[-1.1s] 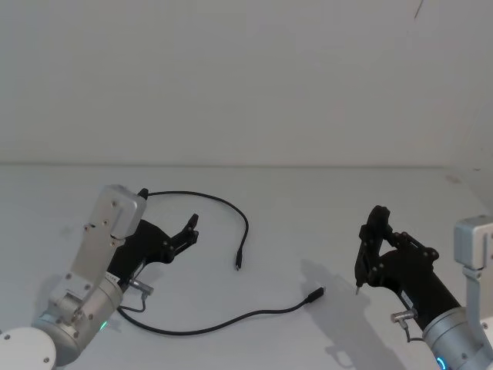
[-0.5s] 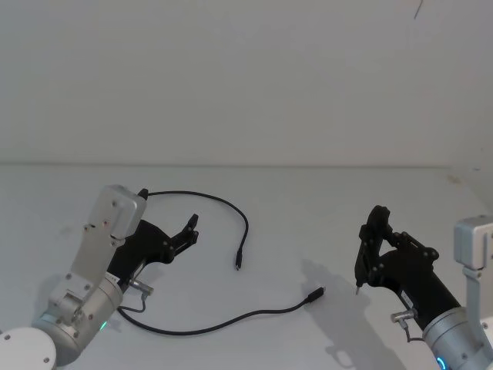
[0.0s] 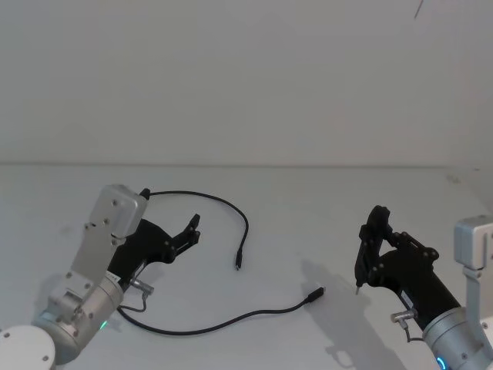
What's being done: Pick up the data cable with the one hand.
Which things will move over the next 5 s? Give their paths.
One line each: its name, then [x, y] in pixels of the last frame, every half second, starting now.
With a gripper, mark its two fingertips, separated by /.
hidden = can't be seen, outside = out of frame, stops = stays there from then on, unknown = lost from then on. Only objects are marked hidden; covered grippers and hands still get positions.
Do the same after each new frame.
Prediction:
robot's left gripper: [150, 188]/[198, 215] [168, 180]/[213, 212] [187, 178]/[225, 215] [202, 205]/[231, 245] [216, 228]/[244, 269] [229, 247]/[254, 290] [239, 264]/[264, 307] [241, 274]/[270, 314] [241, 279]/[270, 316] [247, 279]/[274, 319] [248, 284]/[276, 323]

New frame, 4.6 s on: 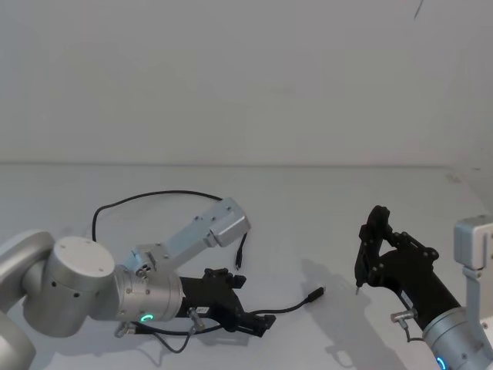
black data cable: [194, 262] [194, 262] [194, 262] [191, 261] [191, 259] [192, 256] [193, 254] [193, 253] stops
black probe tool: [371, 245] [371, 245] [371, 245] [371, 245] [369, 235] [367, 218] [366, 204] [366, 191] [362, 192] [357, 196] [353, 200]
robot's left gripper: [248, 280]/[275, 320] [248, 285]/[276, 323] [254, 292]/[273, 318] [259, 300]/[265, 309] [261, 303]/[263, 305] [265, 295]/[266, 298] [264, 287]/[266, 291] stops
robot's right gripper: [366, 225]/[381, 221] [366, 225]/[381, 221] [366, 225]/[381, 221] [366, 225]/[381, 221] [366, 224]/[381, 221] [365, 201]/[380, 198] [365, 174]/[380, 170] [364, 166]/[379, 163] [357, 175]/[371, 172] [353, 179]/[367, 176] [351, 181]/[365, 179]

